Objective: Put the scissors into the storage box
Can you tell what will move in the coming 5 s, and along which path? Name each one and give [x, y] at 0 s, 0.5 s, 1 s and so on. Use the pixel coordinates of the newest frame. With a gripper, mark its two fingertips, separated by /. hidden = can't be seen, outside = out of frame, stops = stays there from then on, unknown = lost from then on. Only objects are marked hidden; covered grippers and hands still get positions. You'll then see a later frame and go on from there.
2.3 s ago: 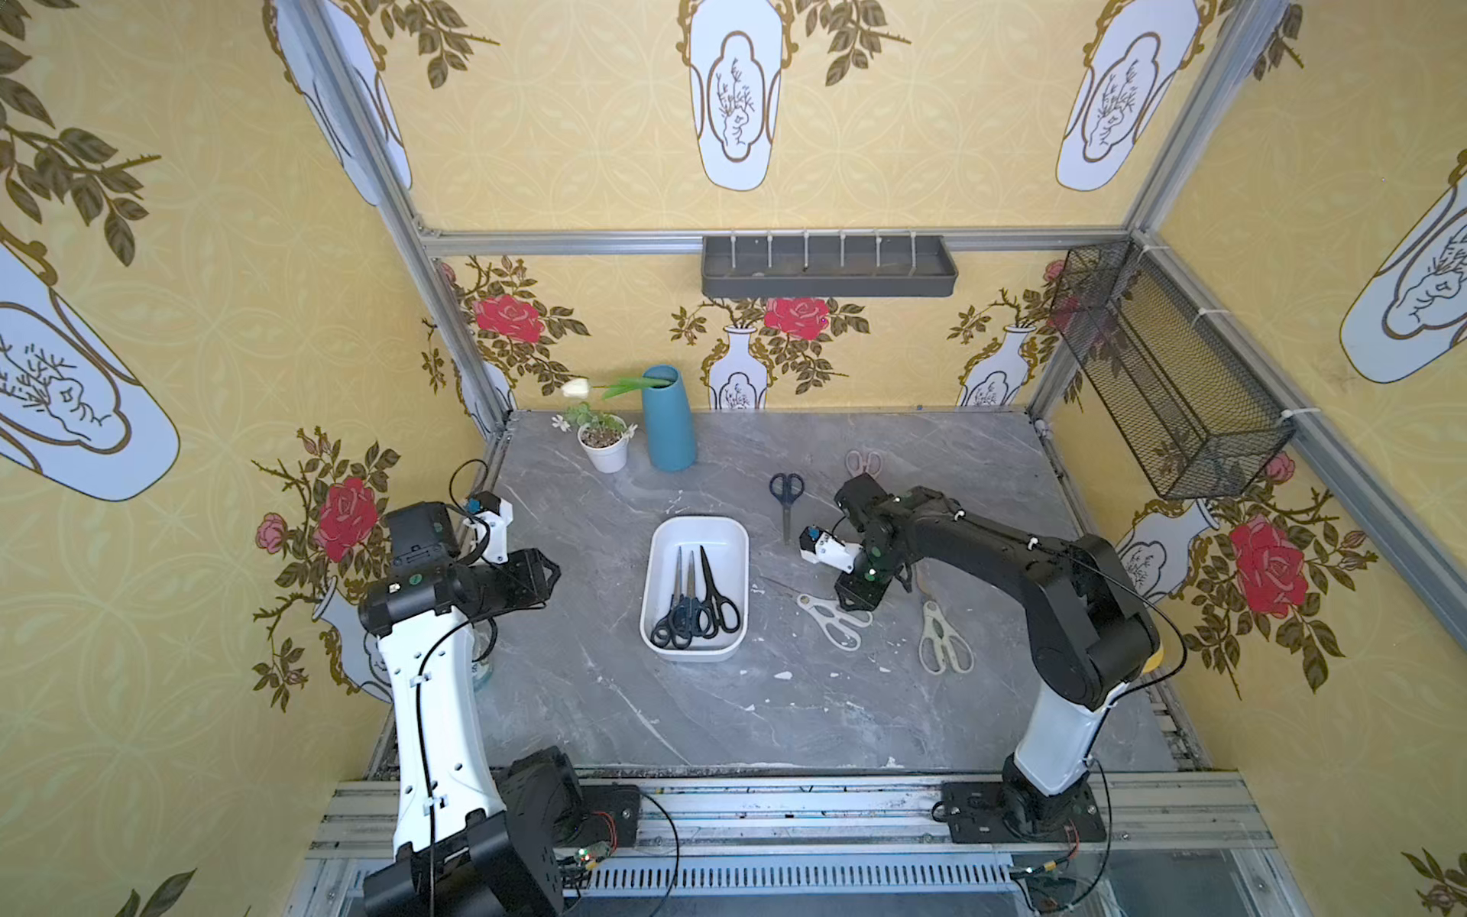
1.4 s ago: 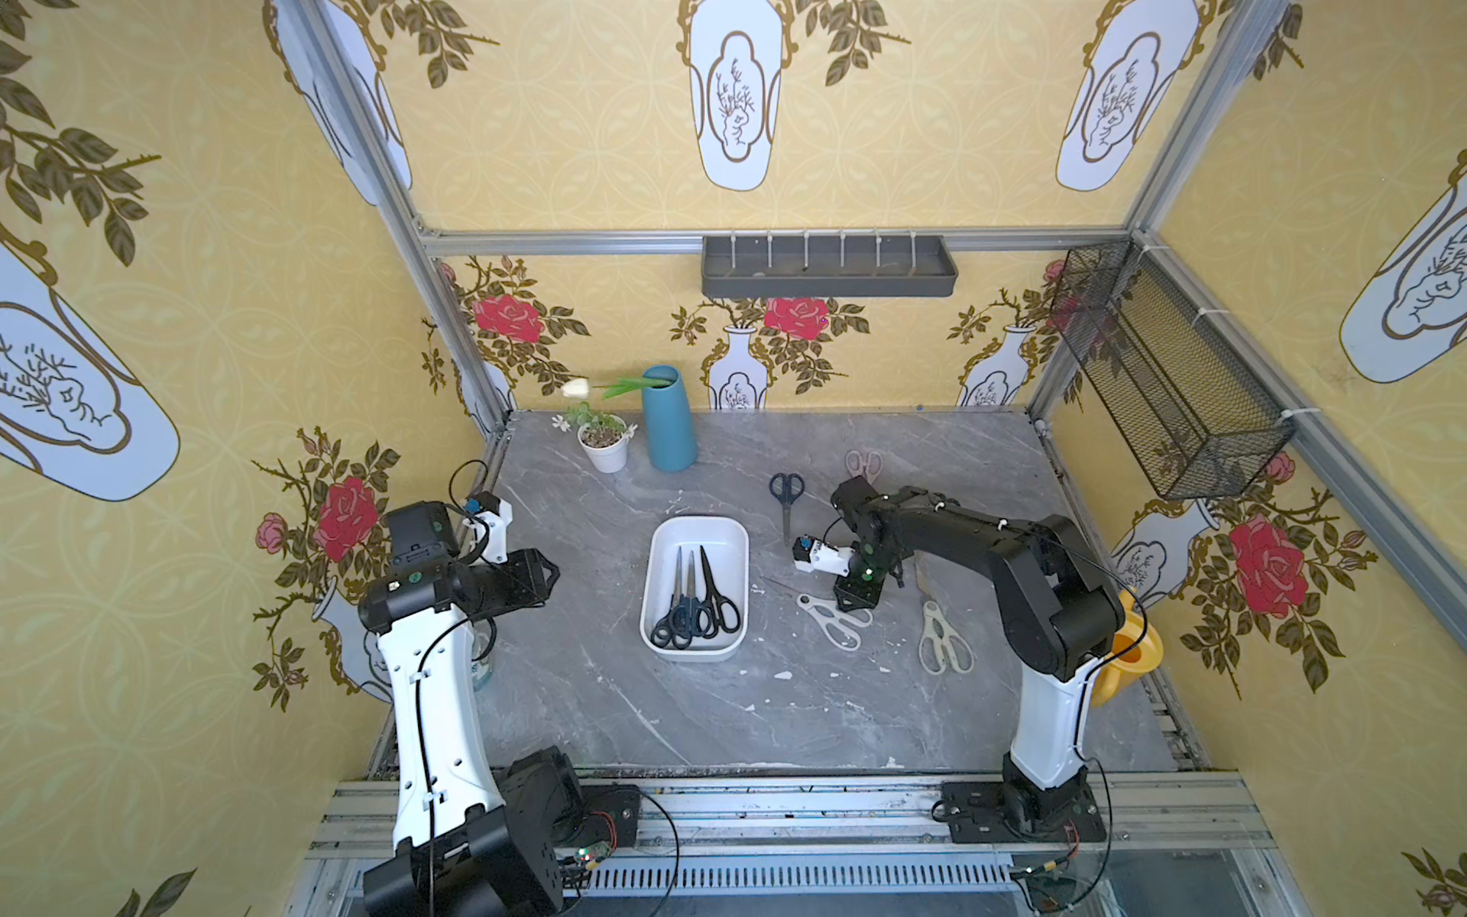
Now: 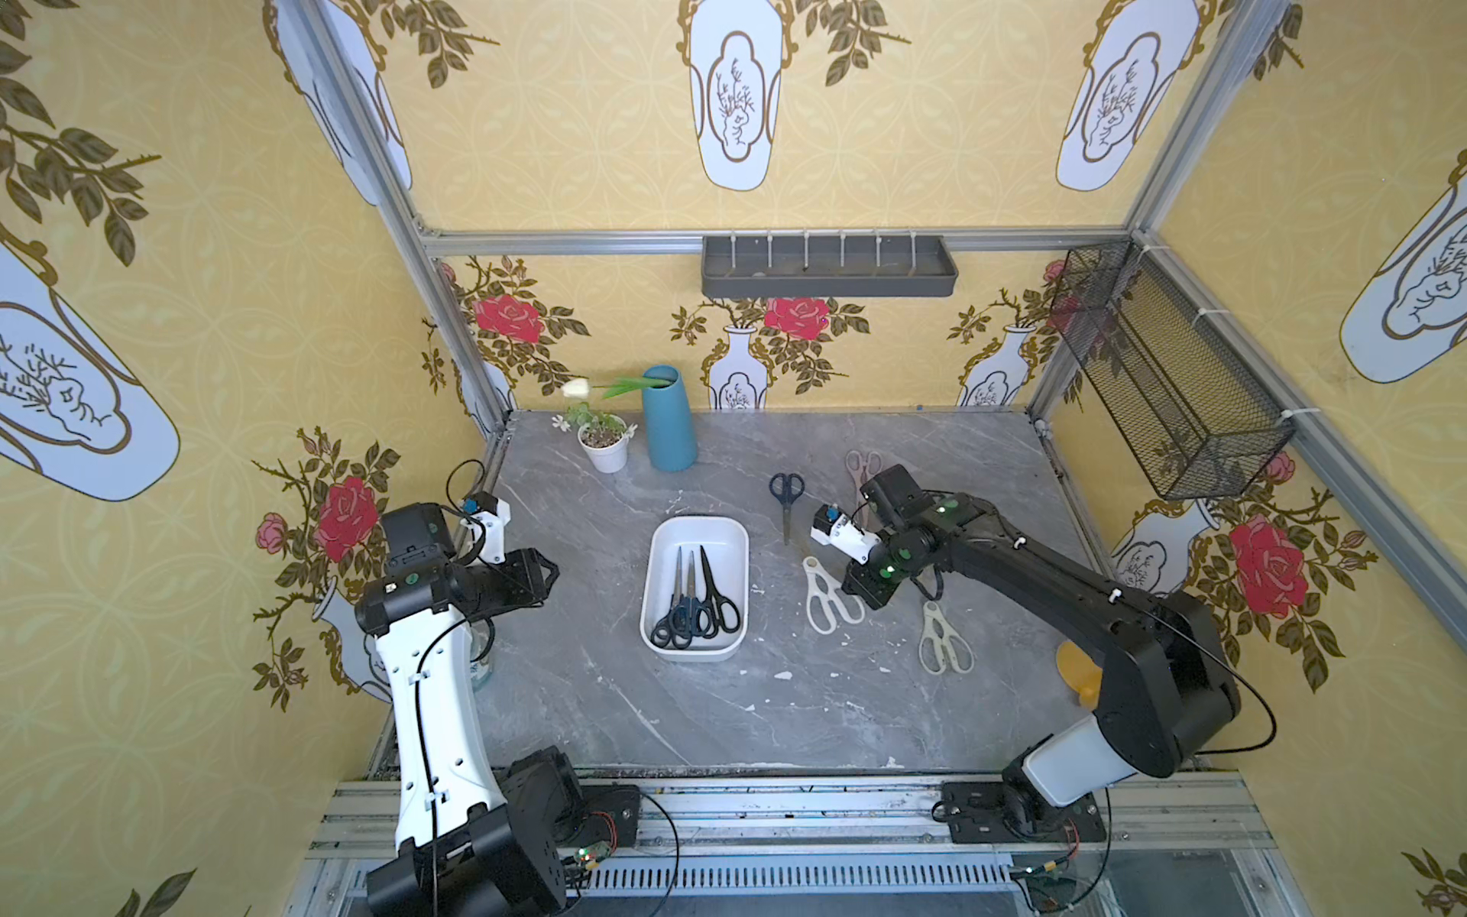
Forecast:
white kitchen scissors: [828, 596] [704, 605] stops
cream kitchen scissors: [940, 637] [940, 637] [940, 637] [940, 637] [940, 637] [940, 637] [940, 637] [915, 633] [893, 633] [878, 640] [876, 640]
robot's left gripper: [527, 580]/[555, 570] [538, 577]/[564, 567] [543, 567]/[568, 558] [545, 570]/[571, 562] [538, 583]/[565, 575] [535, 582]/[563, 574] [537, 582]/[565, 574] [586, 586]/[613, 581] stops
robot's right gripper: [844, 590]/[846, 589] [740, 583]/[742, 582] [715, 560]/[737, 552] [863, 516]/[918, 547] [941, 621]/[974, 640] [931, 645]/[964, 658] [926, 656]/[952, 666] [911, 656]/[932, 661] [874, 644]/[893, 651] stops

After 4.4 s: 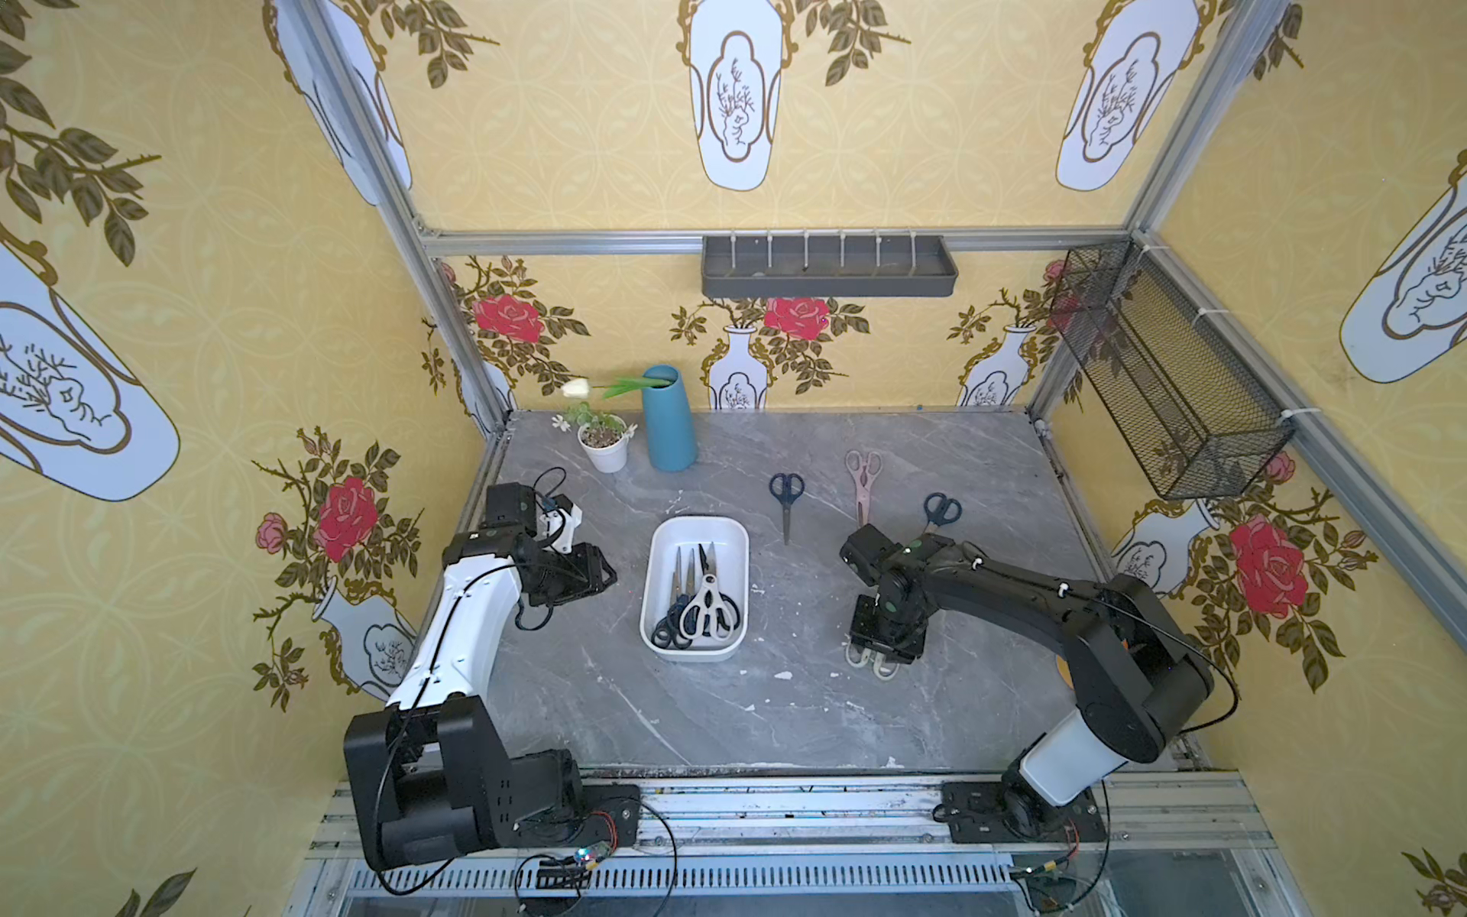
cream kitchen scissors: [878, 640] [877, 640] [875, 638] [859, 625] [796, 604] [724, 598] [700, 598] stops
robot's left gripper: [589, 585]/[615, 577] [588, 586]/[614, 578] [587, 586]/[614, 578] [588, 585]/[614, 577] [588, 586]/[614, 577] [593, 586]/[618, 576] [603, 586]/[627, 574] [595, 566]/[620, 556] [597, 557]/[622, 549] [582, 563]/[606, 556] [617, 563]/[636, 558]
robot's right gripper: [860, 649]/[887, 659] [862, 648]/[890, 656] [867, 650]/[883, 654] [860, 642]/[878, 646] [786, 607]/[804, 611] [703, 595]/[721, 599] [676, 606]/[693, 610] [665, 551]/[698, 561] [809, 528]/[843, 543] [903, 515]/[933, 531] [811, 488]/[835, 493]

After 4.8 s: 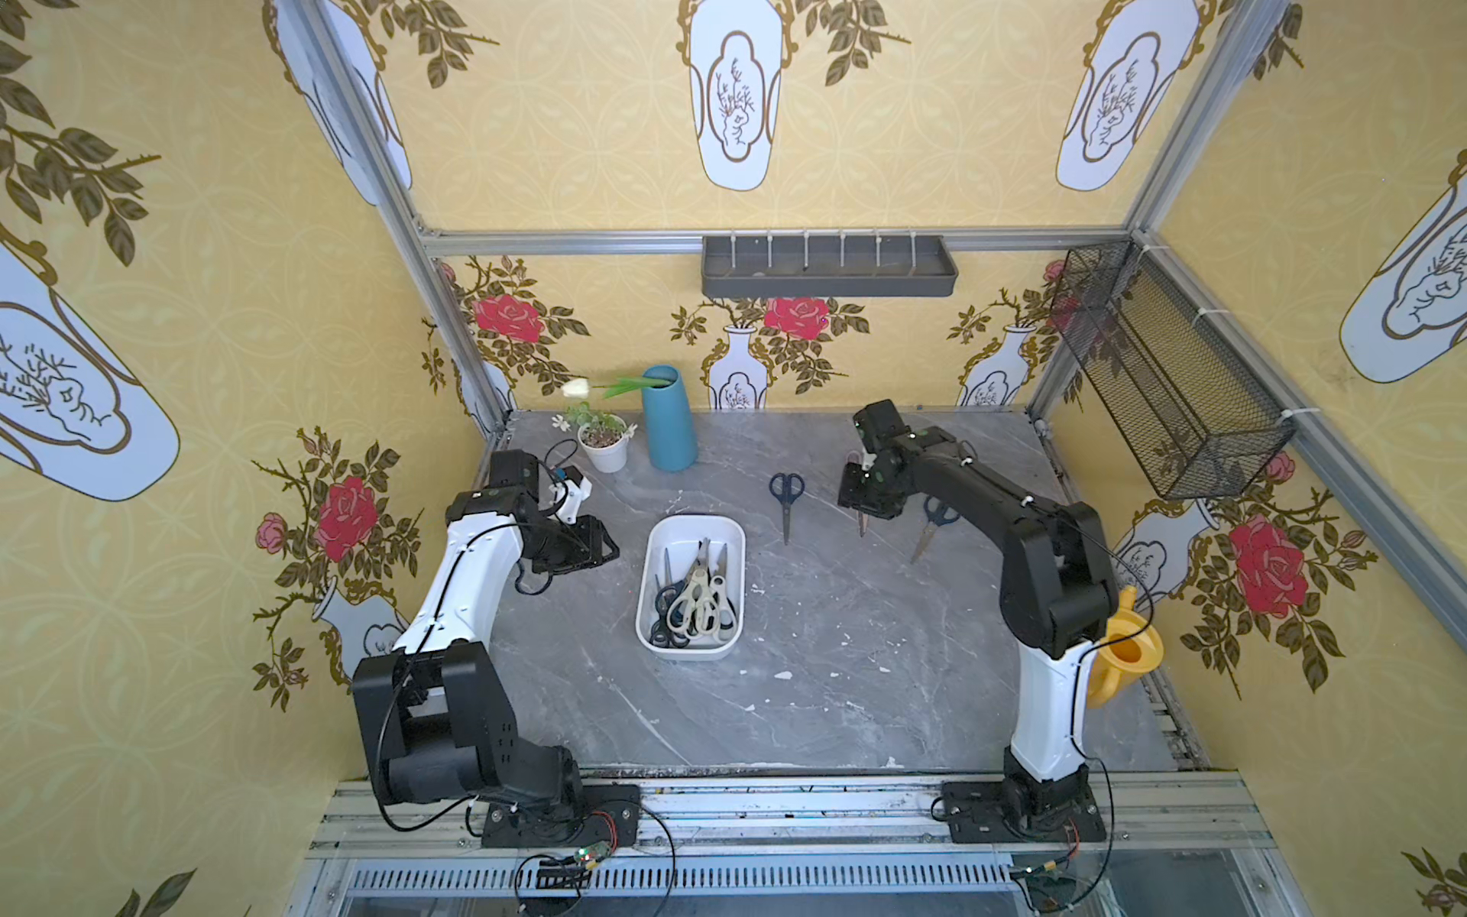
blue-handled scissors: [786, 502] [786, 502] [786, 502] [786, 502] [796, 496] [805, 491] [798, 543] [805, 596] stops
robot's left gripper: [596, 558]/[618, 553] [633, 553]/[647, 548] [647, 560]/[662, 555] [642, 562]/[657, 559] [636, 564]/[651, 562] [630, 544]/[645, 545] [658, 501]/[671, 523] [687, 522]/[686, 555] [684, 521]/[691, 548] [677, 535]/[689, 558] [696, 518]/[707, 540]
robot's right gripper: [841, 501]/[866, 508] [819, 493]/[842, 500] [813, 483]/[834, 491] [797, 472]/[815, 475] [789, 481]/[799, 482] [812, 486]/[814, 486] [805, 510]/[806, 510] [779, 548]/[794, 543] [818, 599]/[832, 622] [804, 570]/[807, 599] [816, 598]/[822, 636]

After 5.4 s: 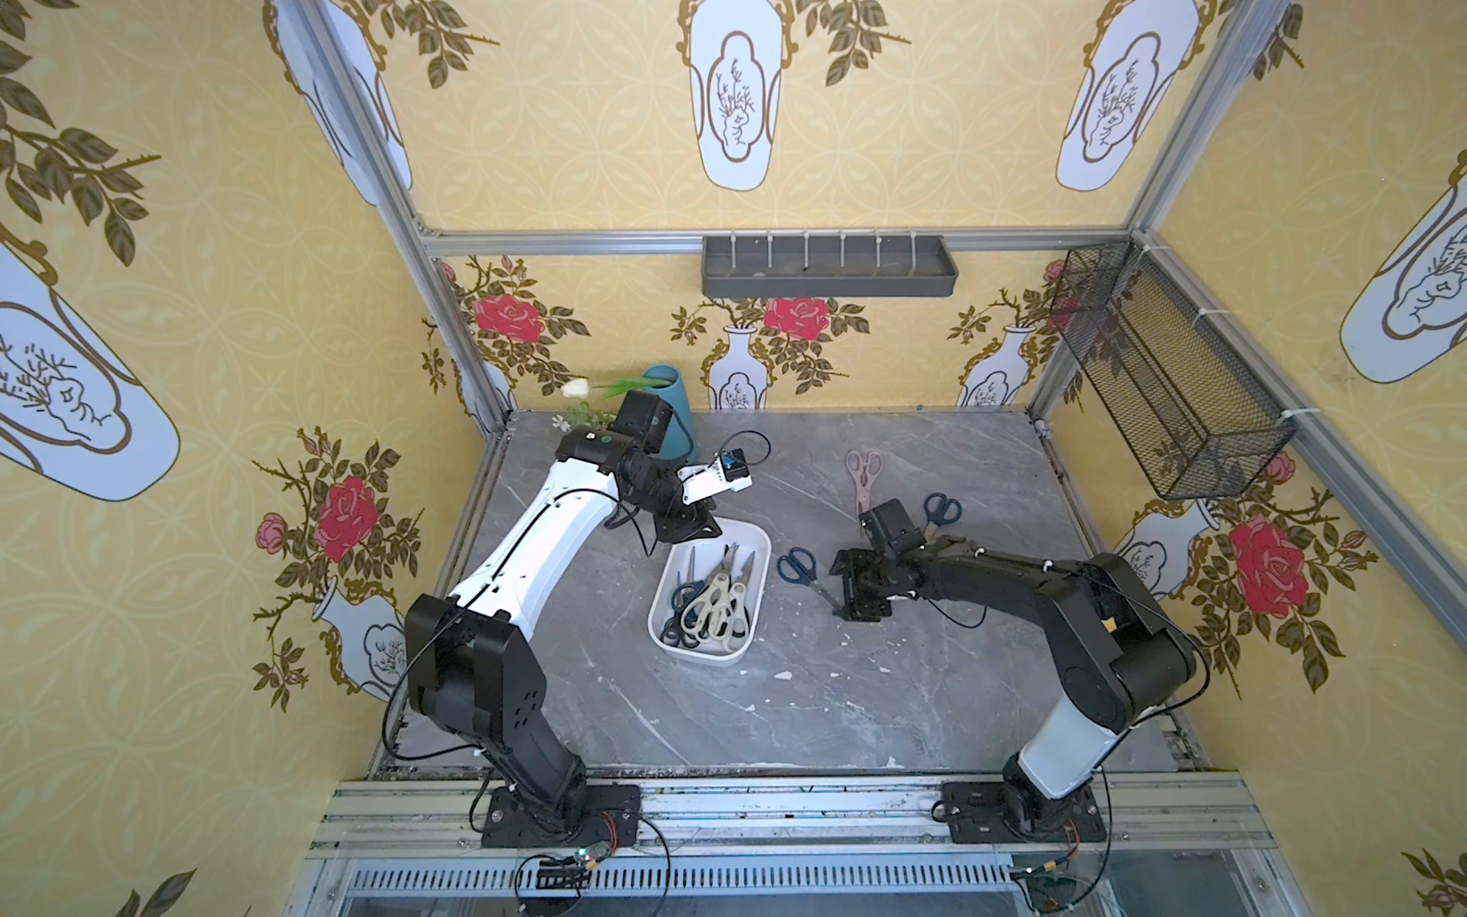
robot's left gripper: [713, 509]/[719, 534] [787, 496]/[786, 521] [801, 524]/[804, 548] [817, 540]/[818, 562] [816, 546]/[816, 564] [809, 553]/[809, 570] [808, 556]/[808, 559] [812, 546]/[812, 548] [803, 532]/[806, 545] [795, 542]/[799, 556] [791, 550]/[793, 567]
robot's right gripper: [835, 575]/[839, 613] [882, 518]/[891, 555] [972, 506]/[986, 545] [978, 534]/[996, 575] [965, 547]/[981, 589] [961, 544]/[975, 587] [971, 546]/[981, 590] [969, 543]/[979, 587] [953, 547]/[966, 592] [947, 545]/[958, 590] [939, 547]/[951, 591]

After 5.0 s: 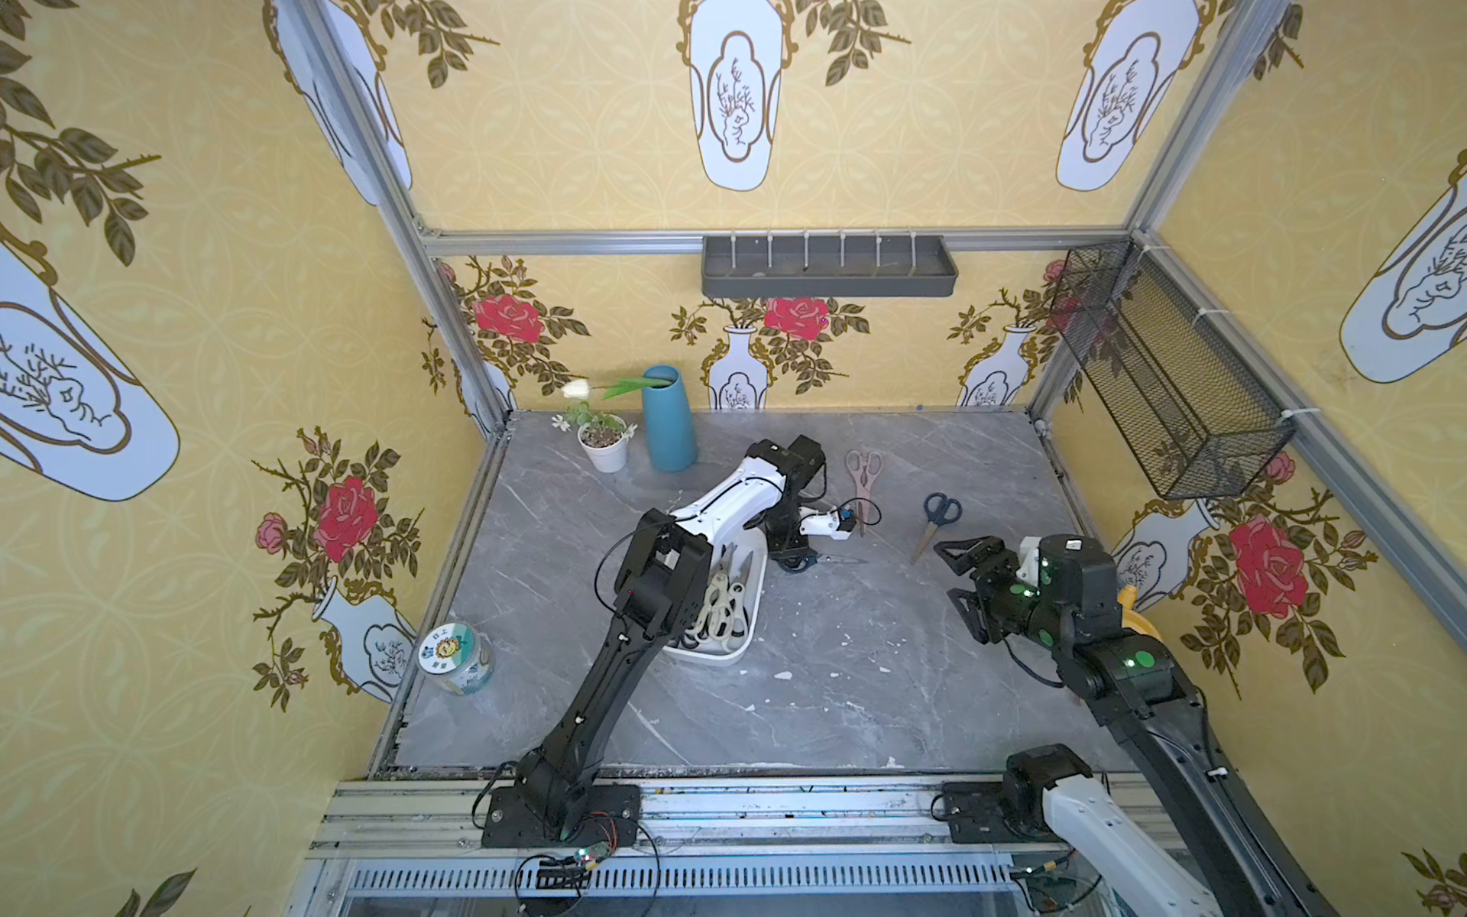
blue-handled scissors: [816, 557] [818, 548] [793, 523] [755, 544] [736, 560] [731, 569] [737, 567] [744, 562] [731, 562] stops
robot's left gripper: [791, 551]/[793, 567] [797, 548]/[797, 555] [773, 538]/[776, 543] [744, 569]/[746, 571] [727, 582]/[727, 588] [729, 584]/[728, 591] [722, 563]/[720, 601] [717, 584]/[720, 620] [718, 560]/[726, 582] [721, 570]/[722, 575] [719, 579]/[721, 585]
robot's right gripper: [937, 546]/[949, 591] [918, 548]/[935, 591] [929, 542]/[948, 586] [815, 553]/[837, 558] [754, 583]/[759, 560] [739, 591]/[739, 577] [749, 583]/[749, 580] [756, 569]/[757, 565] [743, 578]/[744, 575] stops

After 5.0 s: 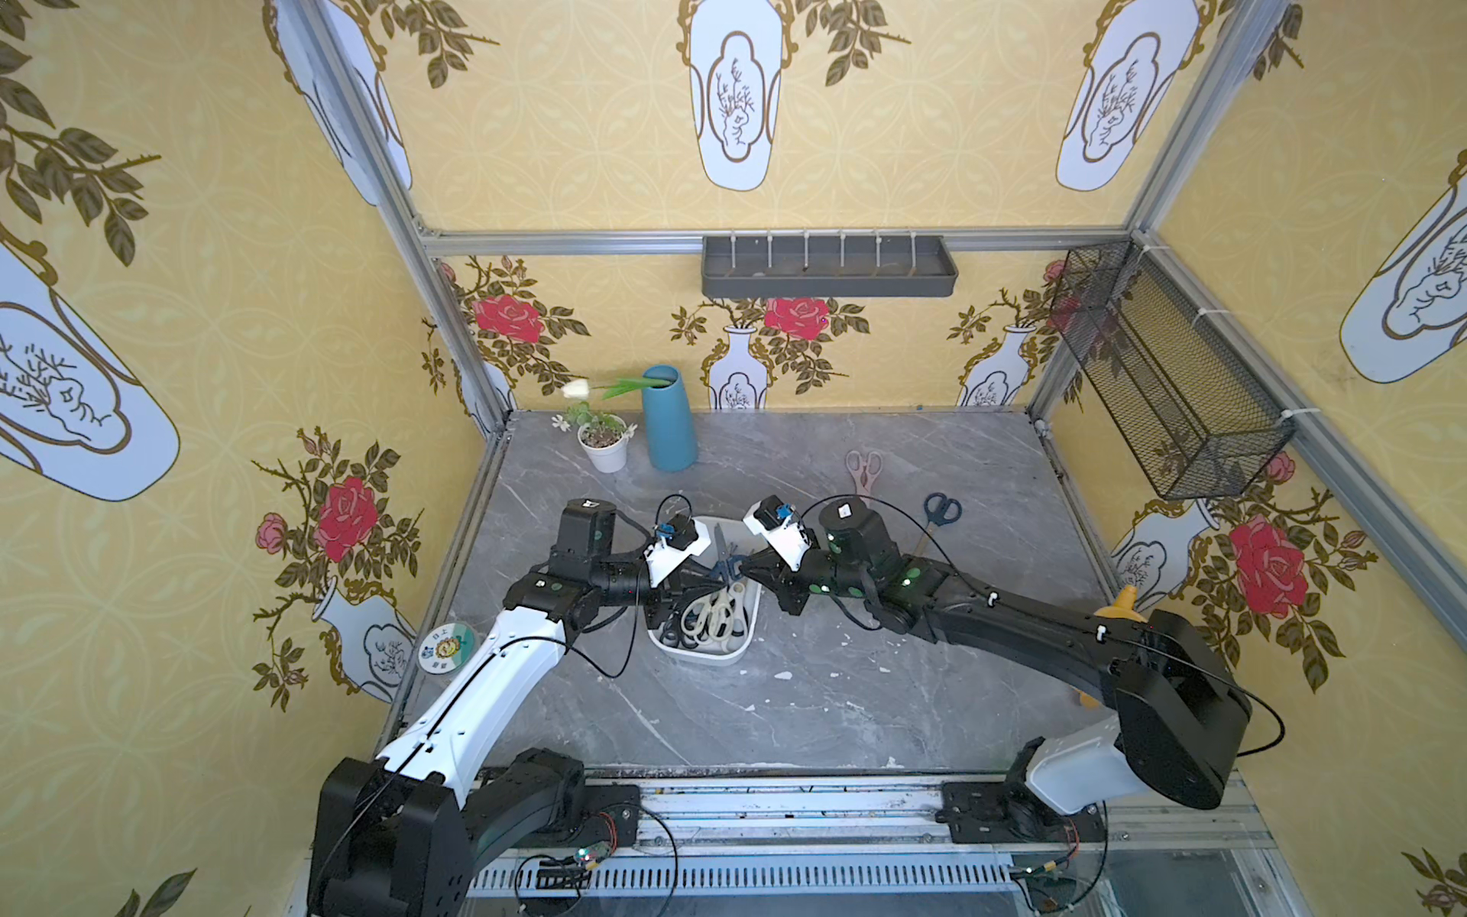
blue-handled scissors: [724, 562] [715, 573] [715, 573] [715, 585] [694, 591] stops
robot's left gripper: [719, 578]/[721, 585] [694, 564]/[703, 581] [652, 543]/[683, 602] [569, 558]/[626, 583] [568, 564]/[625, 575] [568, 566]/[625, 579] [569, 573]/[624, 577] [555, 583]/[605, 574] [592, 585]/[638, 591] stops
robot's right gripper: [741, 568]/[743, 564] [731, 581]/[734, 578] [730, 592]/[733, 590] [724, 619]/[728, 621] [705, 626]/[710, 628] [690, 600]/[709, 611] [801, 525]/[829, 542] [977, 510]/[1001, 530] [962, 515]/[978, 527] [955, 510]/[967, 518] [943, 508]/[944, 509]

